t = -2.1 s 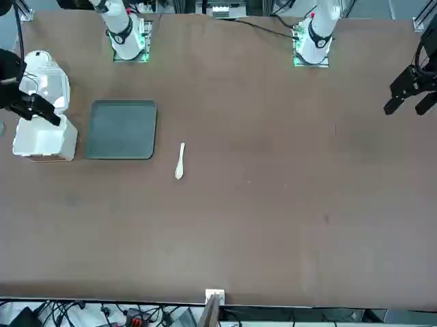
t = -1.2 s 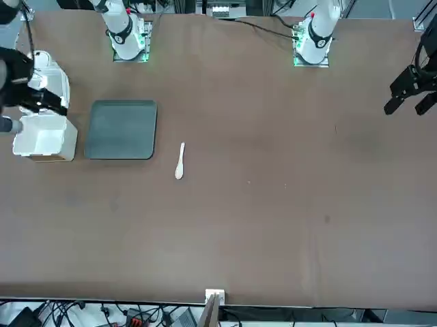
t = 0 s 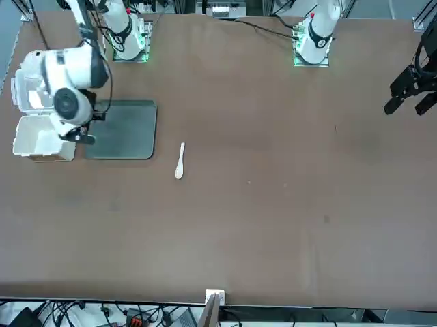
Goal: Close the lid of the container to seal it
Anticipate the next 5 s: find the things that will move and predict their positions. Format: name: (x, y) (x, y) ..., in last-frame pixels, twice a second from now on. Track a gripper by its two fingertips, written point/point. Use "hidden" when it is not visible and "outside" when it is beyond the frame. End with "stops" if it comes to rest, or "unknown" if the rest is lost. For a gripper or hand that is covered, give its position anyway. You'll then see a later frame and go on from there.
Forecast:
translucent white container lid: (41, 91) (41, 91) (41, 91) (41, 91) (41, 91) (41, 91) (41, 91) (41, 91) (39, 91) (35, 92) (32, 92)
left gripper: (104, 118)/(102, 113) (100, 110)/(98, 106) (86, 103)/(86, 98) (76, 96)/(76, 91) (69, 89)/(68, 84) (68, 88)/(67, 84) (67, 87)/(66, 83) (66, 87)/(65, 82) (64, 87)/(64, 83) (62, 91)/(61, 86) (59, 94)/(59, 90)

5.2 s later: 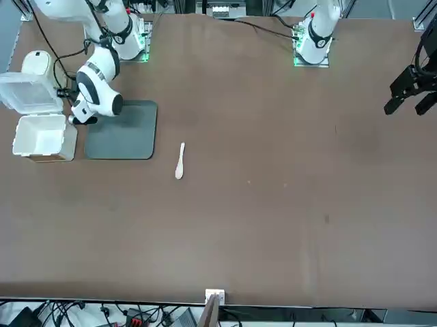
translucent white container lid: (30, 93) (29, 114) (29, 125) (29, 125) (29, 125) (29, 126) (33, 129) (36, 131) (40, 134) stops
left gripper: (58, 95)/(58, 91) (45, 107)/(44, 102) (24, 116)/(23, 111) (19, 122)/(16, 118) (18, 123)/(14, 123) (22, 123)/(17, 125) (29, 131)/(24, 133) (31, 136)/(26, 138) (36, 141)/(31, 143) stops

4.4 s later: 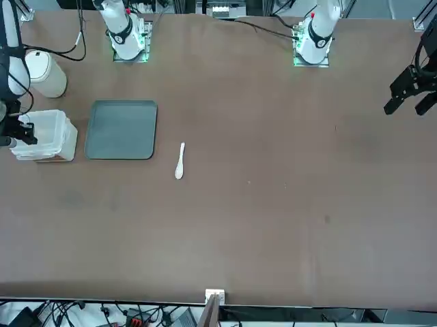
left gripper: (37, 142)/(31, 144) (37, 142)/(31, 144) (37, 142)/(31, 144) (36, 143)/(31, 145) (36, 143)/(31, 145) (35, 134)/(30, 136) (30, 126)/(26, 128) (28, 125)/(23, 127) (27, 125)/(23, 127) (27, 124)/(22, 126) (24, 113)/(19, 115)

